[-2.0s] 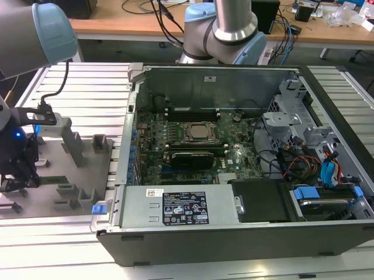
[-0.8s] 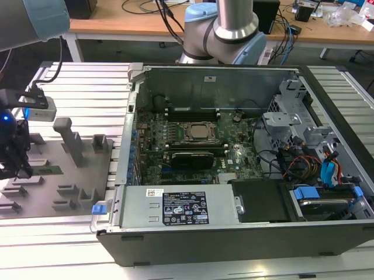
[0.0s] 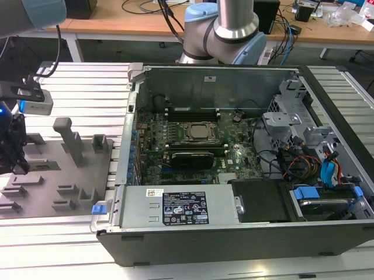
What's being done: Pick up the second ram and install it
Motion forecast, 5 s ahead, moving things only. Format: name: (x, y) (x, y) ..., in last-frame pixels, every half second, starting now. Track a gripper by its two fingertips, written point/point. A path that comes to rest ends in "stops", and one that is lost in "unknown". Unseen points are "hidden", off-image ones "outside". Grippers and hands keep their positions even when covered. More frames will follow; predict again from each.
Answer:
green RAM stick: (24, 167) (22, 165) (20, 162) (18, 160) (14, 155) (11, 152) (8, 148) (6, 139) (3, 130) (1, 121) (0, 113)
gripper: (31, 175)/(30, 177) (29, 174)/(29, 175) (27, 171)/(27, 173) (24, 168)/(23, 169) (21, 164)/(20, 166) (19, 161)/(18, 163) (16, 158)/(15, 160) (13, 155)/(12, 157) (8, 149)/(7, 151) (0, 136)/outside outside

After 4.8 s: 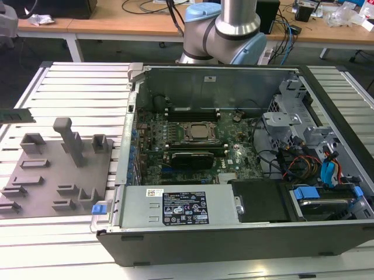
green RAM stick: (0, 117) (0, 108) (0, 107) (4, 107) (14, 107) (23, 107) (33, 107) (45, 107) (61, 107) (77, 107) (92, 107)
gripper: outside outside outside (9, 121)/(8, 123) (20, 120)/(19, 122) (34, 120)/(33, 122) (44, 120)/(44, 122) (60, 119)/(59, 121) (72, 119)/(72, 121) (91, 118)/(91, 120) (100, 118)/(99, 120)

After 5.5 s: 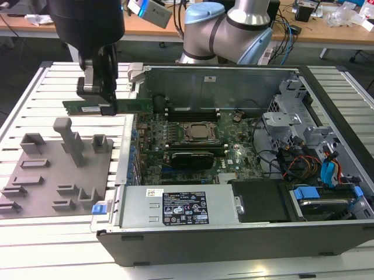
green RAM stick: (108, 107) (123, 107) (137, 107) (151, 107) (165, 107) (173, 107) (183, 107) (193, 107) (202, 107) (211, 106) (220, 106)
gripper: (113, 118)/(113, 120) (125, 117)/(125, 119) (136, 117)/(136, 119) (149, 117)/(149, 119) (166, 116)/(166, 118) (174, 116)/(174, 118) (185, 116)/(185, 117) (196, 115)/(196, 117) (204, 115)/(204, 116) (210, 115)/(211, 116) (218, 114)/(218, 116)

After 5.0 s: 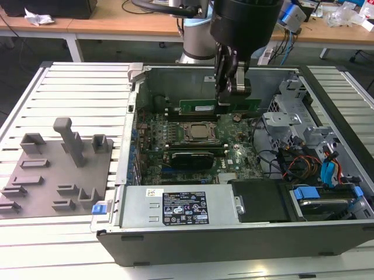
green RAM stick: (220, 106) (222, 106) (222, 105) (222, 105) (221, 108) (220, 110) (220, 113) (219, 116) (219, 118) (218, 120) (218, 122)
gripper: (218, 114)/(218, 116) (219, 113)/(220, 115) (219, 111)/(219, 113) (219, 112)/(219, 114) (218, 115)/(218, 117) (218, 118)/(218, 119) (217, 120)/(217, 122) (217, 122)/(217, 124) (216, 124)/(217, 126) (216, 126)/(216, 128) (215, 127)/(215, 128)

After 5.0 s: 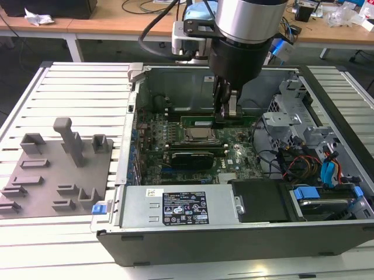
green RAM stick: (218, 122) (215, 115) (214, 113) (214, 114) (214, 114) (214, 115) (214, 117) stops
gripper: (215, 127)/(215, 128) (213, 120)/(214, 122) (213, 119)/(213, 121) (213, 119)/(213, 121) (213, 119)/(213, 121) (213, 120)/(213, 121) (212, 122)/(212, 124) stops

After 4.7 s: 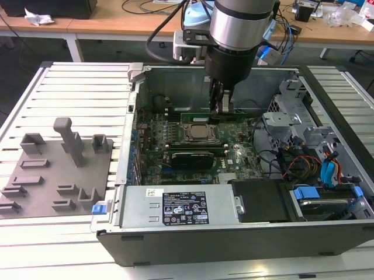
green RAM stick: (213, 118) (213, 120) (213, 121) (212, 122) (212, 124) (212, 124) (211, 123) (211, 123) (210, 124) stops
gripper: (212, 124)/(212, 125) (212, 125)/(212, 127) (211, 127)/(212, 128) (211, 128)/(211, 129) (211, 129)/(211, 130) (211, 129)/(211, 131) (210, 129)/(210, 130) (209, 127)/(209, 129) (209, 129)/(209, 130) stops

